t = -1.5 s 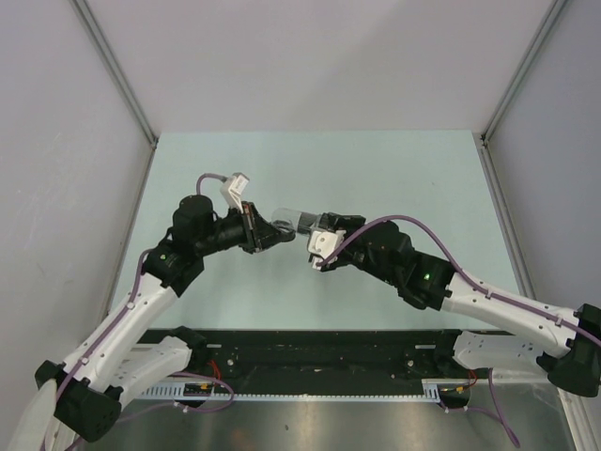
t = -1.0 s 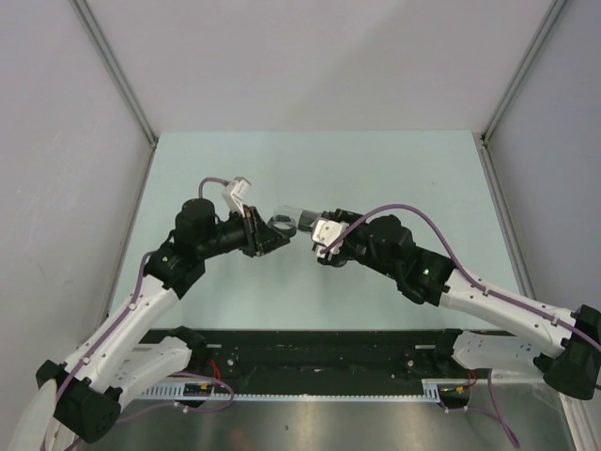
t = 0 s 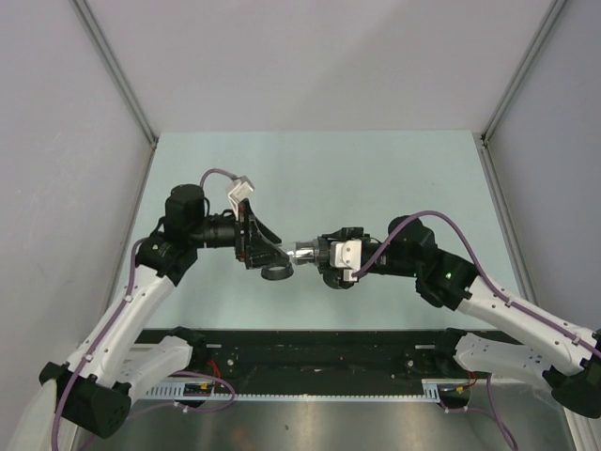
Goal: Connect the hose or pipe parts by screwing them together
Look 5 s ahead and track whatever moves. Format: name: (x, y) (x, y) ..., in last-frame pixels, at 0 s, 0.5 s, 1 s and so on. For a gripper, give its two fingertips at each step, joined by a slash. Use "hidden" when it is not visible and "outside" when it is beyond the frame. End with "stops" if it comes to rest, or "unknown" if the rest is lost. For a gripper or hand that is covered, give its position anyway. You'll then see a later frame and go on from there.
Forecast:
grey T-shaped pipe fitting: (337, 257) (339, 263) (341, 268) (343, 272) (337, 258) (333, 246) (332, 243) (328, 246) (330, 264) (336, 274) (336, 253)
clear elbow pipe with dark ring nut: (284, 260) (286, 259) (289, 258) (291, 257) (292, 232) (290, 218) (283, 222) (279, 230) (286, 242) (292, 247) (290, 231)
robot's left gripper: (281, 241)/(288, 257) (286, 250)/(289, 260) (296, 254)/(299, 273) (292, 244)/(293, 268) (266, 210)/(288, 244) (254, 215)/(280, 232) (265, 227)/(286, 225) (270, 231)/(285, 225) (279, 233)/(291, 244) (288, 232)/(294, 260) (246, 211)/(270, 233)
robot's right gripper: (321, 264)/(322, 237) (321, 265)/(323, 238) (329, 278)/(330, 254) (326, 274)/(325, 253) (326, 263)/(329, 239) (321, 251)/(327, 225) (317, 248)/(324, 223) (312, 252)/(318, 227) (317, 264)/(320, 238) (323, 277)/(322, 254) (324, 251)/(331, 226)

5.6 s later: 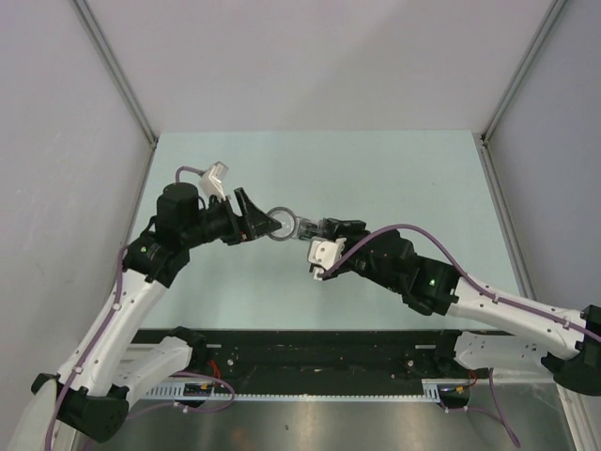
grey T-shaped pipe fitting: (334, 240) (326, 243) (328, 249) (333, 255) (335, 252) (335, 251) (333, 254) (334, 266) (310, 264) (249, 260) (248, 260)
clear elbow pipe with dark ring nut: (286, 225) (276, 230) (278, 228) (282, 232) (283, 231) (282, 233) (281, 237) (282, 245) (282, 243) (286, 271) (286, 272)
robot's left gripper: (262, 227)/(280, 223) (269, 230)/(270, 230) (269, 222)/(270, 223) (254, 213)/(278, 234) (243, 204)/(266, 217) (268, 224)/(282, 227) (276, 236)/(284, 238) (284, 234)/(289, 254) (283, 228)/(292, 239) (281, 224)/(281, 224) (224, 227)/(237, 223)
robot's right gripper: (321, 245)/(328, 221) (311, 250)/(317, 225) (314, 247)/(319, 223) (320, 256)/(322, 234) (317, 254)/(322, 230) (319, 254)/(324, 230) (316, 258)/(321, 233) (324, 263)/(324, 242) (323, 259)/(329, 223) (311, 260)/(320, 225) (285, 269)/(299, 246)

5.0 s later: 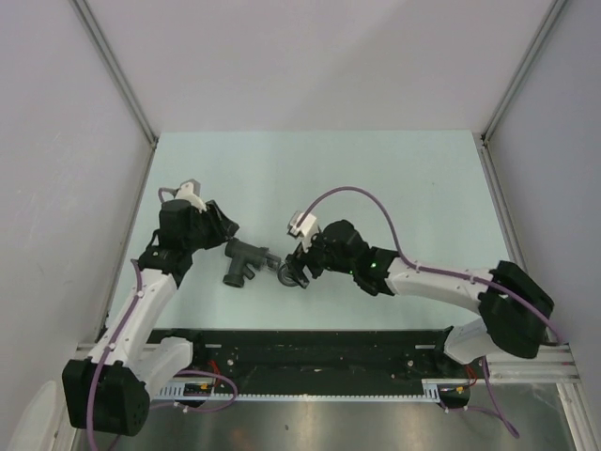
grey T-shaped pipe fitting: (248, 260) (248, 260) (246, 260) (249, 258) (255, 259) (260, 261) (275, 252) (286, 242) (287, 244) stops
clear elbow pipe with dark ring nut: (286, 272) (286, 272) (287, 267) (290, 264) (296, 268) (300, 269) (316, 255) (325, 242) (327, 243) stops
robot's left gripper: (224, 229)/(237, 225) (219, 252)/(238, 246) (225, 247)/(241, 243) (238, 240)/(239, 239) (245, 242)/(246, 241) (248, 244)/(249, 243) (260, 240)/(260, 239) (271, 222)/(271, 221) (266, 233)/(279, 223) (246, 208)/(269, 201) (240, 217)/(260, 232)
robot's right gripper: (284, 271)/(299, 248) (288, 276)/(298, 258) (290, 261)/(293, 256) (294, 259)/(297, 255) (300, 265)/(302, 261) (299, 273)/(308, 253) (318, 252)/(335, 227) (330, 231)/(351, 211) (330, 239)/(353, 219) (352, 209)/(385, 198) (372, 224)/(404, 223)

